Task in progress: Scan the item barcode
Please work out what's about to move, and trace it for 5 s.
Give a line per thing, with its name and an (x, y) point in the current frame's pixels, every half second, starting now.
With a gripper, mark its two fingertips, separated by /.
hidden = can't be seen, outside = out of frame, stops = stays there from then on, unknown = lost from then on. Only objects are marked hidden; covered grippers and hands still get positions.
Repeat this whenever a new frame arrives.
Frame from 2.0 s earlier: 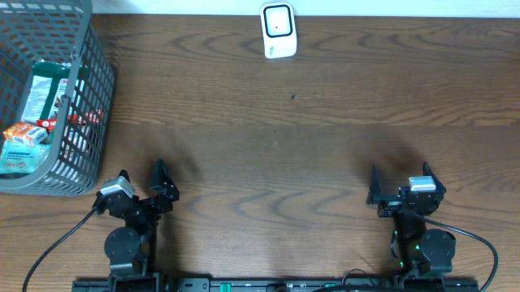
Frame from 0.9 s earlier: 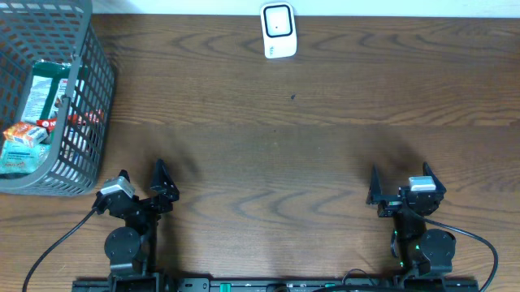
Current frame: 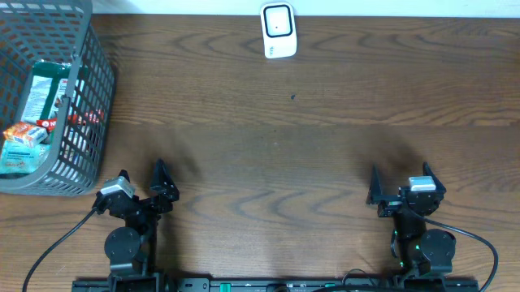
robot's left gripper: (126, 173)/(157, 162) (126, 173)/(157, 162) (126, 173)/(157, 162) (118, 175)/(152, 162) (93, 152)/(144, 137) (102, 139)/(151, 124) (130, 136)/(132, 136) (109, 123)/(146, 112) (82, 108)/(125, 91) (22, 94)/(58, 65) (15, 112)/(47, 84)

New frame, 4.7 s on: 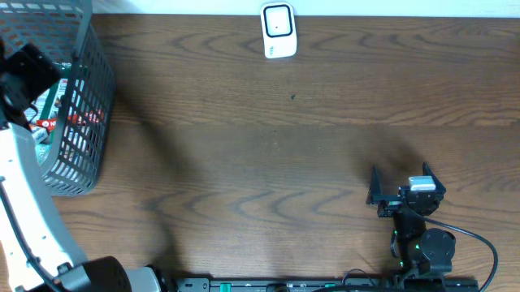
green-lidded jar: (75, 142) (75, 142) (75, 142) (75, 142) (76, 141) (76, 141) (76, 140) hidden hidden hidden (204, 134)
robot's left gripper: (8, 96)/(43, 66) (25, 123)/(55, 97) (43, 146)/(63, 114) (63, 152)/(76, 120) (68, 151)/(81, 121) (72, 153)/(84, 123) (50, 136)/(61, 104) (77, 150)/(85, 128) (44, 129)/(53, 103) (34, 103)/(53, 73) (199, 126)/(229, 120)

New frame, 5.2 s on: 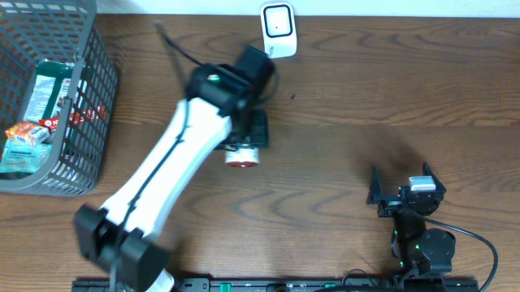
green-lidded jar: (242, 149) (276, 161) (285, 163) stops
robot's left gripper: (225, 142)/(254, 140) (266, 160)/(291, 162) (275, 159)/(300, 161) (269, 163)/(301, 166) (266, 163)/(300, 166) (200, 89)/(239, 76) outside (27, 165)/(46, 128) (46, 181)/(66, 147) (62, 187)/(78, 159) (63, 185)/(77, 159)

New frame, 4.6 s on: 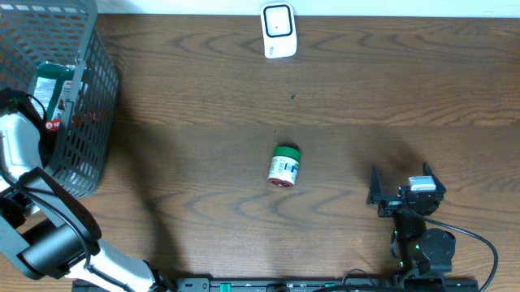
white tub with blue label: (72, 170) (72, 170) (72, 170) hidden hidden (212, 145) (241, 161) (241, 161) (238, 160) (240, 160) (246, 160)
robot's left gripper: (63, 186)/(78, 160) (63, 184)/(77, 158) (67, 185)/(79, 161) (5, 137)/(17, 104) (88, 114)/(115, 88) (215, 150)/(244, 147) (227, 160)/(254, 161) (223, 159)/(258, 161) (217, 142)/(255, 139) (195, 122)/(235, 114) (184, 124)/(224, 115)

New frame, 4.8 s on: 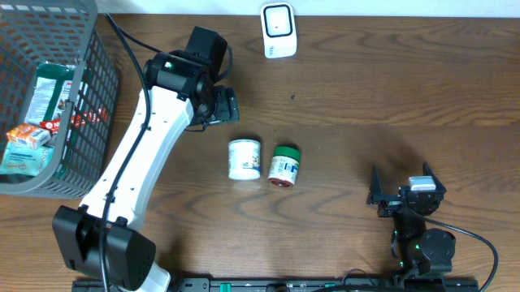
small orange and white pack: (28, 135) (28, 135) (28, 135) (29, 135) (29, 135) (30, 135) (30, 133) hidden hidden (267, 137) (319, 159)
robot's left gripper: (185, 122)/(225, 113) (183, 126)/(223, 117) (182, 127)/(221, 119) (6, 82)/(42, 40) outside/(15, 95) (19, 140)/(39, 111) (34, 138)/(39, 131) outside (72, 72)/(80, 64) (238, 116)/(248, 115) (319, 152)/(328, 153)

